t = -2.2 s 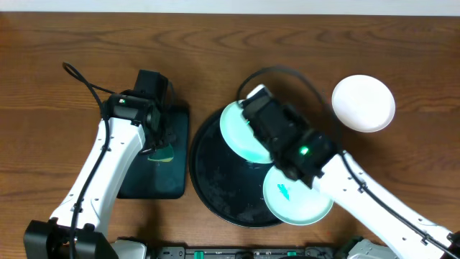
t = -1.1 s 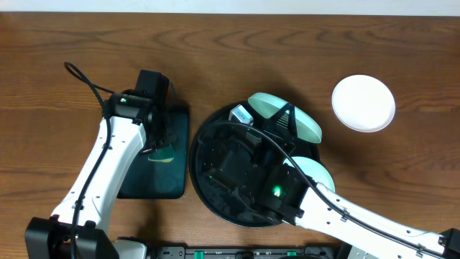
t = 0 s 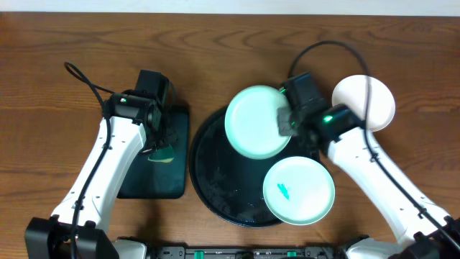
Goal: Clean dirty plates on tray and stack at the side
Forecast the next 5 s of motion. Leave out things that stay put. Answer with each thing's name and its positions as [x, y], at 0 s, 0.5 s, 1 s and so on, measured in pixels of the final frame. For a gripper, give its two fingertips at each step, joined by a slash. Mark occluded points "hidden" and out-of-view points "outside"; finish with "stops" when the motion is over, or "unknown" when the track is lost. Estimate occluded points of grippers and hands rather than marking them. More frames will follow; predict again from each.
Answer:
mint green plate: [259, 122] [316, 104] [356, 107] [364, 106] stops
robot's left gripper: [156, 141]/[158, 141] [156, 141]/[158, 141] [156, 141]/[158, 141] [156, 141]/[158, 141] [157, 140]/[158, 139] [162, 144]/[163, 144] [158, 147]/[172, 145] stops
robot's right gripper: [292, 117]/[292, 117] [356, 111]/[356, 111] [382, 133]/[382, 133] [387, 125]/[388, 128] [370, 99]/[377, 107] [343, 135]/[353, 140] [320, 163]/[333, 168] [323, 188]/[345, 194] [322, 200]/[341, 208] [322, 183]/[335, 189] [322, 179]/[332, 184]

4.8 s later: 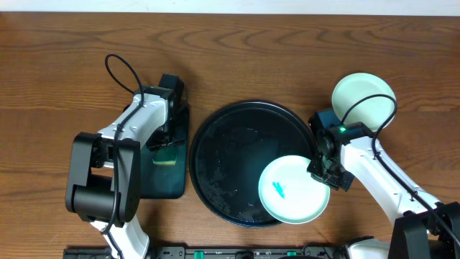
mint green plate: [294, 189] [296, 181] [341, 169] [328, 176] [307, 172] [287, 167] [283, 166] [283, 166] [283, 166] [283, 166] [277, 162]
robot's right gripper: [324, 180]/[331, 183] [326, 188]/[328, 190] [326, 187]/[326, 187] [299, 166]/[302, 167] [262, 169]/[269, 169] [243, 160]/[250, 158] [271, 173]/[280, 171] [280, 195]/[289, 196] [281, 186]/[292, 194] [281, 184]/[291, 194] [282, 189]/[289, 197]

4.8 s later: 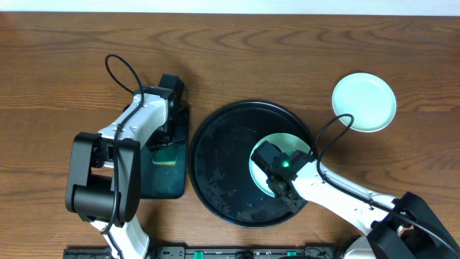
mint green plate: [282, 165] [268, 158] [241, 171] [249, 178] [248, 175] [247, 172] [245, 169] [243, 165] [241, 161] stops
green and yellow sponge: [165, 153] [163, 153] [165, 153] [165, 153] [165, 145] [166, 138] [175, 133] [196, 133] [217, 136] [235, 153] [256, 159]
robot's left gripper: [158, 147]/[173, 144] [158, 147]/[173, 144] [164, 146]/[167, 146] [161, 146]/[170, 145] [158, 146]/[172, 144] [163, 141]/[164, 141] [175, 123]/[177, 123] [196, 127]/[198, 127] [216, 135]/[217, 135] [238, 152]/[239, 151] [258, 160]/[259, 159]
robot's right gripper: [283, 188]/[292, 199] [285, 183]/[285, 183] [273, 178]/[273, 178] [282, 175]/[282, 175] [282, 172]/[282, 172] [280, 170]/[280, 170] [278, 159]/[278, 159] [271, 153]/[271, 153] stops

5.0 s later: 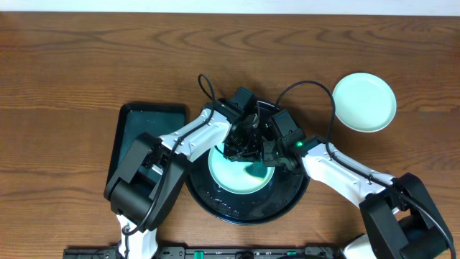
mint green plate: [241, 161] [240, 160] [240, 160] [240, 160] [240, 159] [239, 158] [239, 158] [241, 156] [252, 147] [257, 134] [262, 122]
green and yellow sponge: [256, 159] [223, 150] [229, 153] [250, 151] [236, 144] [226, 148] [215, 153] [173, 147] [151, 147] stops
robot's left gripper: [258, 160]/[259, 159] [213, 151]/[215, 151] [228, 155]/[230, 154] [258, 161]/[259, 161] [226, 142]/[228, 142] [212, 156]/[214, 156] [217, 153]/[219, 153] [165, 140]/[166, 140] [147, 139]/[149, 139] [152, 143]/[153, 143] [142, 142]/[163, 137]
robot's right gripper: [271, 153]/[271, 153] [270, 153]/[270, 153] [270, 153]/[270, 153] [270, 153]/[270, 153] [269, 153]/[269, 153] [269, 152]/[269, 152] [269, 153]/[269, 153] [268, 147]/[268, 147] [292, 144]/[292, 144] [298, 127]/[298, 127] [293, 115]/[293, 115]

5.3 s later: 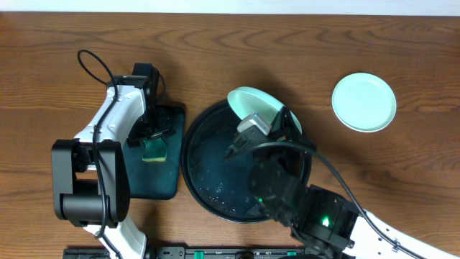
mint green plate: [264, 115] [268, 119] [271, 122] [264, 127] [257, 131] [249, 136] [316, 121] [369, 110] [364, 102] stops
robot's right gripper: [285, 110]/[285, 110] [281, 114]/[281, 114] [283, 114]/[283, 114] [283, 115]/[283, 115] [282, 118]/[282, 118] [283, 124]/[283, 124] [372, 110]/[372, 110] [396, 129]/[396, 129] [387, 118]/[390, 122] [384, 91]/[401, 107] [355, 100]/[394, 102]

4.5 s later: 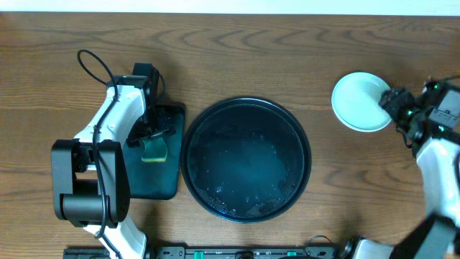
robot's right gripper: [384, 91]/[401, 107] [355, 100]/[394, 102] [356, 121]/[406, 109] [343, 134]/[393, 112] [332, 159]/[381, 139] [321, 154]/[365, 136] [312, 155]/[352, 136] [312, 154]/[350, 140] stops

